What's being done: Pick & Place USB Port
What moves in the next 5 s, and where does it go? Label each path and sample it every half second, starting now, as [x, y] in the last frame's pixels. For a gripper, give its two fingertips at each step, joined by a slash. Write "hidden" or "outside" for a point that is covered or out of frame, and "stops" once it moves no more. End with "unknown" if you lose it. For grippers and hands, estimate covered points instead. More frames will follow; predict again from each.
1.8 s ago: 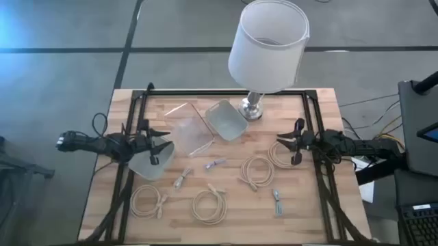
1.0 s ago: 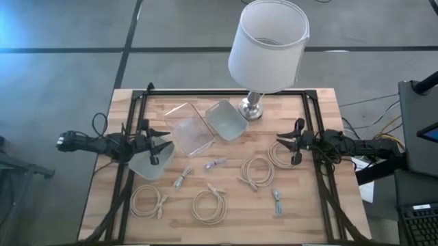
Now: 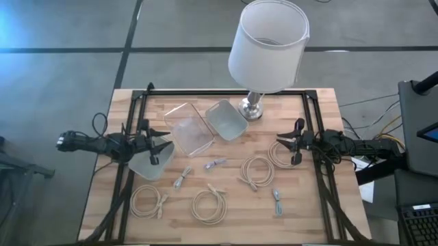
robot's right gripper: [276, 139]/[277, 136] [276, 139]/[277, 136] [276, 139]/[277, 136] [276, 139]/[277, 136] [276, 139]/[277, 136] [276, 139]/[277, 136] [276, 139]/[277, 136] [276, 139]/[277, 137] [277, 137]/[277, 134] [282, 132]/[282, 130] [294, 120]/[295, 118]

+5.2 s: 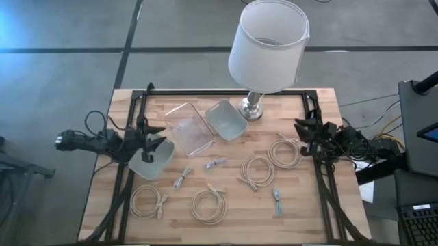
coiled beige cable: [147, 202] [147, 202] [147, 202] [147, 202] [147, 202] [150, 204] [155, 208] [160, 212] [161, 212] [163, 212] [164, 195]
robot's left gripper: [168, 130]/[169, 138] [175, 132]/[176, 141] [176, 145]/[175, 154] [175, 182]/[172, 191] [161, 197]/[157, 204] [160, 192]/[156, 199] [164, 196]/[164, 196] [168, 196]/[168, 196] [167, 194]/[165, 203] [170, 194]/[169, 200] [171, 189]/[171, 190]
robot's right gripper: [294, 125]/[294, 121] [283, 140]/[282, 131] [275, 142]/[274, 134] [275, 142]/[275, 133] stops

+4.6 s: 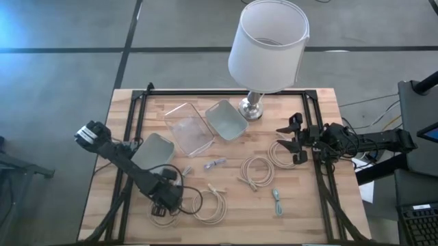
coiled beige cable: [163, 212] [164, 190] [166, 169] [163, 159] [159, 157] [154, 155] [151, 157] stops
robot's left gripper: [171, 197]/[170, 199] [170, 183]/[169, 185] [167, 160]/[167, 162] [156, 143]/[156, 145] [144, 138]/[145, 139] [140, 145]/[143, 150] [150, 147]/[152, 153] [192, 164]/[193, 171] [198, 178]/[199, 185] [205, 184]/[206, 191] [208, 186]/[209, 192]

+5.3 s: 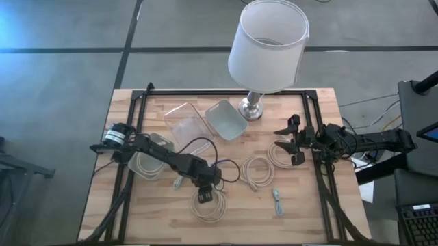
coiled beige cable: [209, 204] [211, 199] [194, 183] [177, 167] [163, 155] [160, 155] [157, 156] [153, 156] stops
robot's left gripper: [209, 185]/[210, 191] [210, 185]/[210, 186] [192, 166]/[192, 167] [160, 146]/[161, 146] [156, 141]/[156, 142] [155, 142]/[155, 143] [151, 143]/[151, 144] [140, 143]/[141, 144] [143, 145]/[144, 148] [149, 144]/[152, 150] [150, 146]/[153, 153]

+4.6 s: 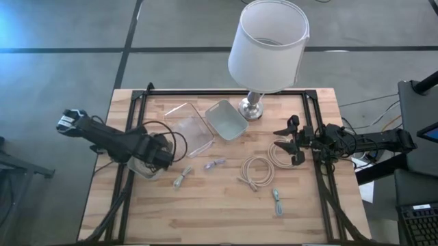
small gray bundled cable: [182, 177] [182, 177] [182, 177] [182, 177] [182, 177] [181, 178] hidden hidden [186, 125] stops
robot's left gripper: [150, 144]/[153, 151] [151, 147]/[155, 153] [181, 159]/[184, 165] [181, 169]/[184, 174] [180, 175]/[183, 180] [180, 183]/[180, 184] [189, 161]/[190, 162] [184, 127]/[185, 128] [182, 123]/[182, 124] stops
robot's right gripper: [274, 142]/[273, 133] [261, 143]/[260, 136] [242, 153]/[241, 145] [234, 165]/[232, 157] stops

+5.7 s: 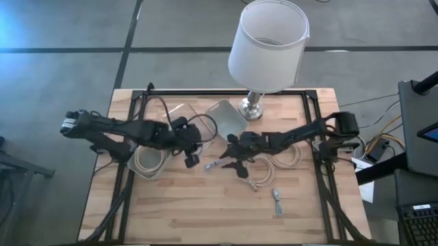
small purple bundled cable: [215, 163] [215, 163] [215, 163] [215, 163] hidden hidden hidden hidden hidden [230, 148] [230, 148]
robot's left gripper: [201, 140]/[202, 143] [202, 143]/[203, 146] [202, 143]/[203, 146] [202, 143]/[203, 146] [202, 143]/[203, 146] [202, 144]/[203, 147] [205, 157]/[206, 160] [205, 157]/[205, 160] [216, 156]/[216, 159] [221, 146]/[222, 156] [223, 144]/[225, 152]
robot's right gripper: [221, 167]/[219, 159] [218, 162]/[218, 156] [221, 162]/[221, 158] [217, 167]/[216, 160] [216, 168]/[215, 160] [219, 167]/[219, 165] [230, 165]/[230, 164] [238, 155]/[238, 154] [235, 148]/[235, 146] [231, 149]/[231, 147] [231, 149]/[231, 147]

